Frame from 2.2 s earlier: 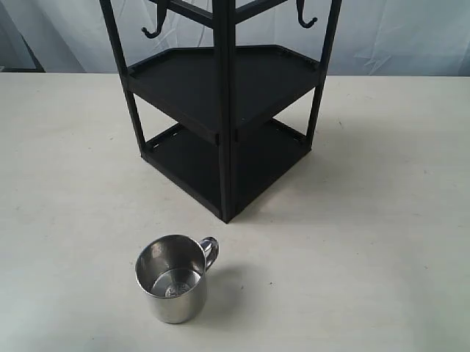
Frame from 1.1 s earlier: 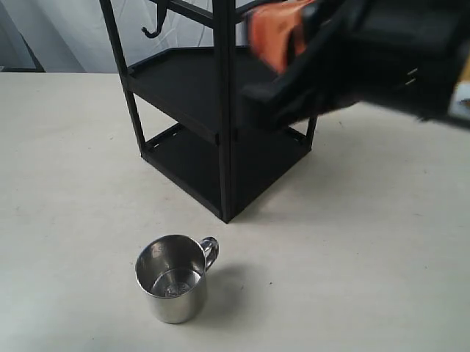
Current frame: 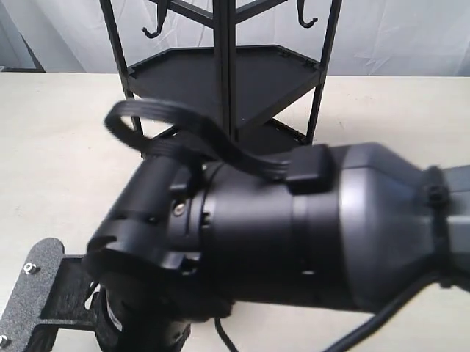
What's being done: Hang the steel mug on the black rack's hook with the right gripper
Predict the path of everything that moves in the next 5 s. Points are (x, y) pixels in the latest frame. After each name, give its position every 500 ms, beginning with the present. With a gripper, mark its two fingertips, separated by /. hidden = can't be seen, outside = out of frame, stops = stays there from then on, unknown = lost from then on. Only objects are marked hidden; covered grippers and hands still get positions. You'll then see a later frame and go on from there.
steel mug: hidden hidden (175, 279) (175, 279) (175, 279) (175, 279) (175, 279) (171, 284) (158, 284) (124, 230) (90, 143)
robot's right gripper: outside/(141, 325) (115, 336)/(127, 285) (102, 317)/(134, 280) (127, 286)/(160, 247) (165, 255)/(207, 235) (163, 274)/(208, 276) (169, 274)/(209, 283) (177, 283)/(209, 290) (194, 287)/(197, 287) (149, 228)/(152, 227) (112, 128)/(115, 127)

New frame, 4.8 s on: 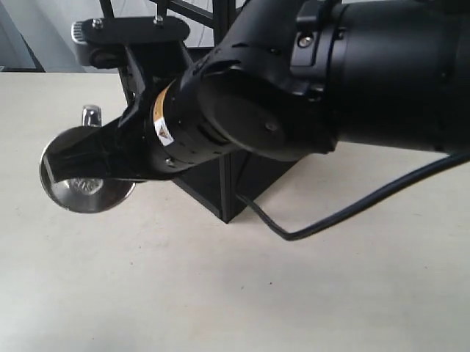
steel mug: (91, 164) (87, 111) (105, 77) (127, 76) (129, 85) (133, 92) (131, 93) (131, 93) (132, 94) (135, 94) (145, 94)
black rack with hooks: (224, 104) (224, 104) (224, 104) (224, 104) (223, 104) (216, 104) stops
robot's right gripper: (124, 157)/(128, 156) (115, 107)/(119, 107) (140, 75)/(143, 75) (155, 79)/(159, 80) (155, 91)/(158, 91) (159, 104)/(162, 105) (158, 103)/(162, 103) (159, 103)/(162, 103) (160, 103)/(163, 103) (161, 102)/(164, 102) (155, 109)/(178, 110)

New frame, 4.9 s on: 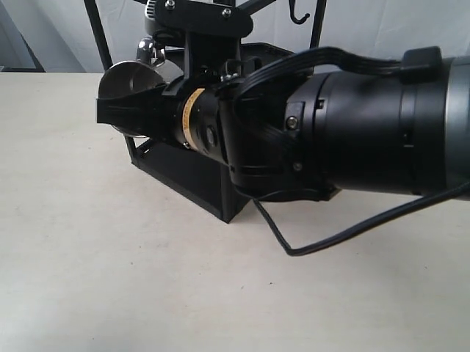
robot's right gripper: (154, 109)/(178, 109) (153, 96)/(183, 98) (182, 61)/(212, 61) (362, 263)/(362, 263) (341, 110)/(341, 110) outside outside outside outside stops

